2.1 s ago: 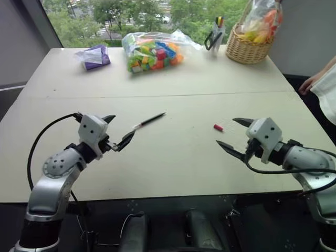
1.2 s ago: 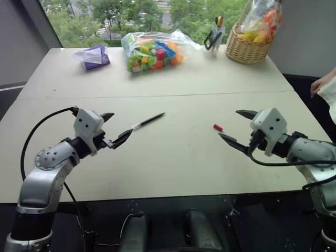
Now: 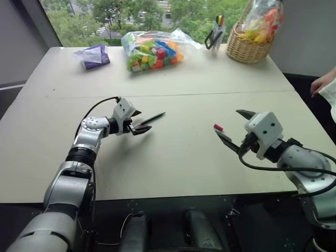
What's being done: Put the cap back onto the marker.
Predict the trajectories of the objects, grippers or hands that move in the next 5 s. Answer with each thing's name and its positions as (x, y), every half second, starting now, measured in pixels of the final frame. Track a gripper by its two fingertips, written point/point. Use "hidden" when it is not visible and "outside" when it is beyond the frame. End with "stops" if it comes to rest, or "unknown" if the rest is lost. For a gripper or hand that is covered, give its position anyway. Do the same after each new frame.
black marker: (149, 121) (149, 121) (150, 121) (148, 122) (144, 122) (143, 123) (142, 123) (141, 123) (143, 122) (145, 123) (162, 130)
red marker cap: (218, 128) (218, 128) (218, 128) (218, 128) (218, 128) (218, 128) (218, 128) (218, 128) (217, 128) (215, 128) (195, 124)
left gripper: (142, 112)/(152, 127) (145, 112)/(155, 127) (151, 119)/(153, 122) (148, 120)/(150, 123) (145, 121)/(147, 124) (144, 122)/(146, 125) (143, 122)/(145, 125) (142, 122)/(144, 125) (144, 121)/(146, 124) (146, 121)/(148, 125) (162, 128)/(163, 132)
right gripper: (236, 110)/(215, 130) (237, 110)/(215, 130) (237, 110)/(216, 130) (238, 108)/(218, 129) (232, 116)/(214, 130) (227, 121)/(212, 132) (225, 121)/(210, 132) (223, 122)/(209, 133) (221, 125)/(212, 134) (217, 128)/(214, 131) (197, 123)/(196, 127)

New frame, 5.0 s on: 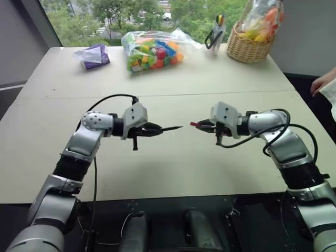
black marker: (162, 130) (163, 131) (163, 131) (165, 131) (168, 131) (168, 129) (167, 130) (168, 133) (167, 137) stops
red marker cap: (195, 124) (193, 127) (190, 129) (188, 129) (190, 131) (190, 131) (189, 133) (189, 138) (187, 142) stops
left gripper: (162, 128)/(163, 132) (163, 129)/(164, 133) (164, 129)/(165, 133) (166, 129)/(167, 133) (169, 129)/(169, 132) (169, 127)/(169, 131) (169, 128)/(169, 132) (170, 131)/(169, 135) (168, 135)/(167, 139) stops
right gripper: (197, 123)/(196, 127) (195, 125)/(193, 129) (192, 127)/(191, 131) (190, 127)/(189, 131) (192, 129)/(190, 133) (192, 129)/(190, 133) (191, 131)/(190, 135) (192, 135)/(190, 140) (190, 140)/(188, 145) stops

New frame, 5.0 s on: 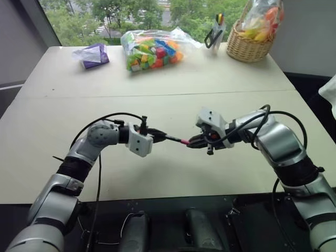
black marker: (165, 137) (162, 137) (162, 138) (162, 138) (162, 136) (162, 134) (161, 130) (158, 125) stops
red marker cap: (185, 142) (181, 144) (181, 144) (182, 142) (185, 140) (189, 138) (192, 134) (194, 124) (190, 123) (189, 123) (187, 124)
left gripper: (167, 134)/(166, 139) (164, 135)/(163, 139) (164, 135)/(163, 139) (164, 136)/(163, 140) (164, 134)/(163, 138) (163, 131)/(163, 135) (162, 128)/(162, 132) (159, 123)/(159, 126) stops
right gripper: (189, 140)/(186, 145) (185, 143)/(183, 148) (185, 143)/(182, 148) (185, 141)/(183, 146) (188, 138)/(186, 143) (192, 136)/(190, 141) (195, 132)/(193, 136) (196, 123)/(195, 126) (193, 122)/(192, 125) (192, 122)/(191, 126) (190, 123)/(189, 126)

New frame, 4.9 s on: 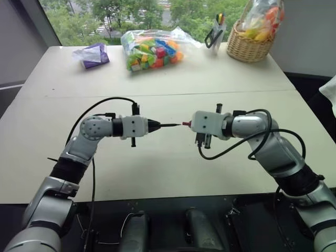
black marker: (160, 125) (161, 127) (161, 127) (161, 127) (158, 127) (156, 126) (154, 125) (153, 125) (147, 126) (118, 119) (95, 132)
red marker cap: (187, 124) (187, 125) (185, 126) (185, 125) (177, 127) (172, 125) (170, 124) (170, 124) (166, 123) (131, 106) (100, 116)
left gripper: (161, 124)/(161, 127) (162, 125)/(162, 128) (162, 125)/(162, 128) (162, 125)/(162, 128) (160, 126)/(160, 128) (158, 125)/(158, 127) (156, 124)/(156, 127) (156, 124)/(156, 127) (149, 124)/(149, 128) (118, 117)/(121, 120) (96, 131)/(99, 132)
right gripper: (191, 122)/(189, 126) (190, 123)/(188, 127) (189, 124)/(187, 128) (188, 124)/(187, 128) (180, 125)/(180, 128) (175, 124)/(175, 127) (173, 123)/(172, 127) (173, 122)/(173, 127) (182, 110)/(184, 131) (194, 105)/(186, 124) (190, 106)/(180, 124)

